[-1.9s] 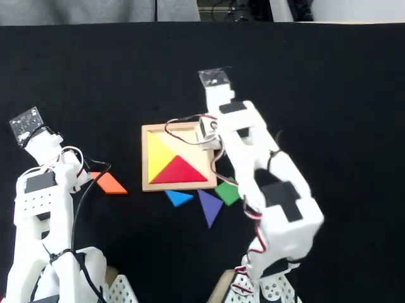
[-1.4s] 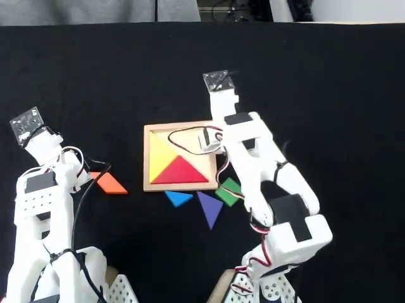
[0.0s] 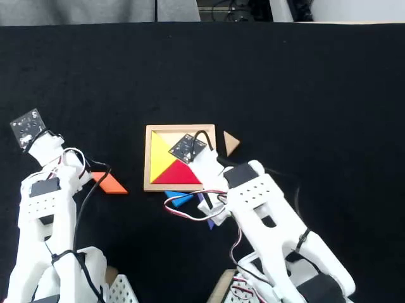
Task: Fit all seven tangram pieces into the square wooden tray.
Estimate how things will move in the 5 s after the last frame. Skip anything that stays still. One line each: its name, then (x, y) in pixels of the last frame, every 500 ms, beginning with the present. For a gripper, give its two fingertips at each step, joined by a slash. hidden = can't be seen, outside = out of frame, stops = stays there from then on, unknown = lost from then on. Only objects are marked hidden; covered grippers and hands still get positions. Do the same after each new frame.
purple triangle: (210, 208) hidden hidden hidden hidden hidden (211, 206) (211, 205) (212, 204) (211, 205) (208, 178)
right gripper: (211, 213)/(227, 201) (206, 213)/(225, 200) (202, 214)/(223, 199) (201, 213)/(223, 198) (201, 212)/(223, 198) (201, 211)/(222, 197) (202, 209)/(220, 195) (202, 208)/(220, 194) (203, 207)/(220, 194) (203, 208)/(221, 194) (200, 181)/(218, 169)

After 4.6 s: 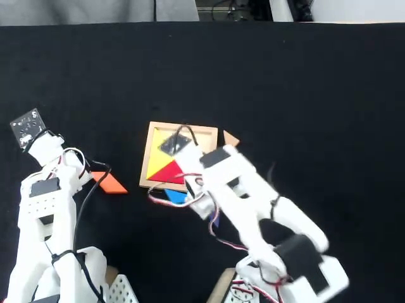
purple triangle: (211, 205) (207, 172) (203, 138) (201, 143) (199, 144) (200, 141) (205, 138) stops
left gripper: (79, 184)/(86, 177) (79, 184)/(86, 177) (79, 184)/(86, 177) (80, 183)/(87, 177) (80, 183)/(87, 177) (80, 183)/(87, 177) (80, 183)/(87, 177) (80, 183)/(87, 177) (88, 181)/(97, 177) (93, 162)/(104, 161) (93, 156)/(105, 155)
right gripper: (203, 208)/(221, 194) (199, 175)/(217, 163) (196, 141)/(213, 131) (194, 146)/(211, 134) (190, 148)/(207, 135) (192, 147)/(209, 134) (200, 142)/(217, 132) (216, 147)/(234, 140) (240, 146)/(259, 143) (248, 143)/(267, 141) (247, 143)/(266, 142)

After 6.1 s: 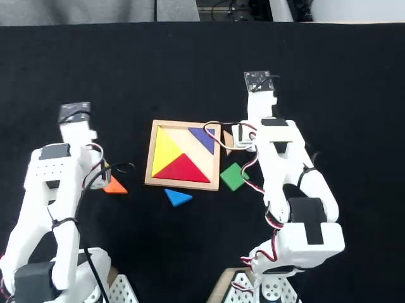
orange parallelogram: (108, 182) (108, 182) (109, 182) (108, 182) (108, 182) (121, 178) (156, 167) (186, 159) (198, 161) (208, 162) (206, 162)
left gripper: (94, 177)/(108, 169) (94, 182)/(112, 166) (94, 187)/(116, 165) (94, 185)/(116, 167) (95, 184)/(116, 169) (109, 179)/(130, 167) (145, 167)/(165, 160) (176, 157)/(195, 154) (188, 159)/(208, 155) (195, 158)/(214, 155) (171, 151)/(191, 150)
right gripper: (244, 146)/(261, 145) (244, 146)/(261, 145) (244, 146)/(261, 145) (244, 146)/(261, 145) (244, 146)/(261, 145) (247, 146)/(265, 145) (257, 144)/(274, 145) (264, 143)/(282, 145) (267, 142)/(284, 145) stops

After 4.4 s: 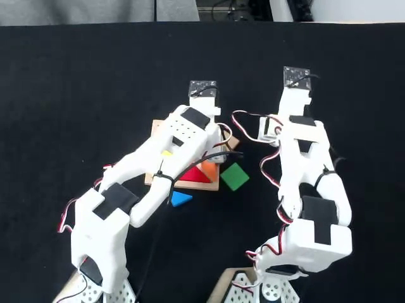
square wooden tray: (184, 155) (184, 155) (184, 155) (184, 155) (184, 155) (184, 155) (178, 160) stops
large yellow triangle: (165, 152) (165, 152) (165, 152) (165, 152) (165, 152) (165, 152) (158, 159) stops
large red triangle: (182, 170) (182, 170) (182, 170) (182, 170) (182, 170) (182, 170) (178, 176) stops
purple triangle: hidden (205, 138) (205, 138) (205, 138) (205, 138) (205, 138) (198, 141) stops
orange parallelogram: (208, 162) (206, 162) (206, 162) (206, 162) (206, 162) (206, 162) (200, 166) stops
left gripper: (198, 160)/(218, 157) (180, 149)/(201, 148) (132, 158)/(149, 158) (142, 147)/(158, 149) (153, 137)/(167, 139) (156, 133)/(168, 137) (152, 137)/(164, 140) (152, 161)/(162, 166) (154, 189)/(162, 198) (171, 189)/(180, 198) (171, 193)/(178, 203)
right gripper: (268, 142)/(286, 145) (268, 142)/(286, 145) (268, 142)/(286, 145) (268, 142)/(286, 145) (268, 142)/(286, 145) (268, 142)/(286, 145) (268, 142)/(286, 145) (269, 142)/(287, 145) (269, 142)/(287, 145) (280, 140)/(297, 145) (282, 137)/(299, 141)

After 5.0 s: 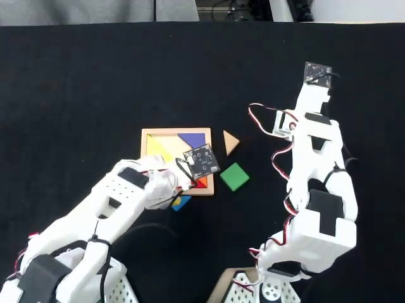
left gripper: (171, 193)/(178, 203) (168, 196)/(171, 218) (173, 197)/(177, 222) (176, 197)/(181, 222) (176, 195)/(180, 218) (177, 195)/(180, 220) (181, 198)/(184, 226) (181, 198)/(184, 219) (180, 188)/(183, 207) (177, 172)/(179, 191) (172, 155)/(175, 174)

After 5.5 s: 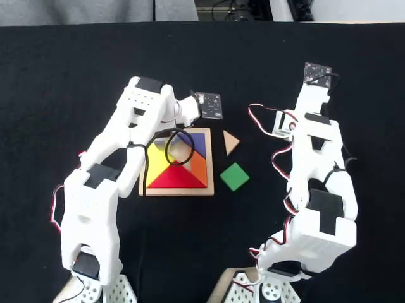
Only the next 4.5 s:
left gripper: (167, 138)/(170, 158) (165, 129)/(168, 145) (163, 131)/(167, 146) (164, 124)/(169, 140) (142, 86)/(155, 95) (111, 138)/(123, 140) (89, 179)/(100, 175) (86, 192)/(95, 188) stops
right gripper: (282, 137)/(299, 141) (282, 137)/(299, 141) (282, 137)/(299, 141) (282, 137)/(299, 141) (280, 137)/(298, 141) (268, 145)/(287, 146) (248, 160)/(267, 154) (229, 177)/(250, 163) (226, 182)/(246, 166) (228, 181)/(246, 166)

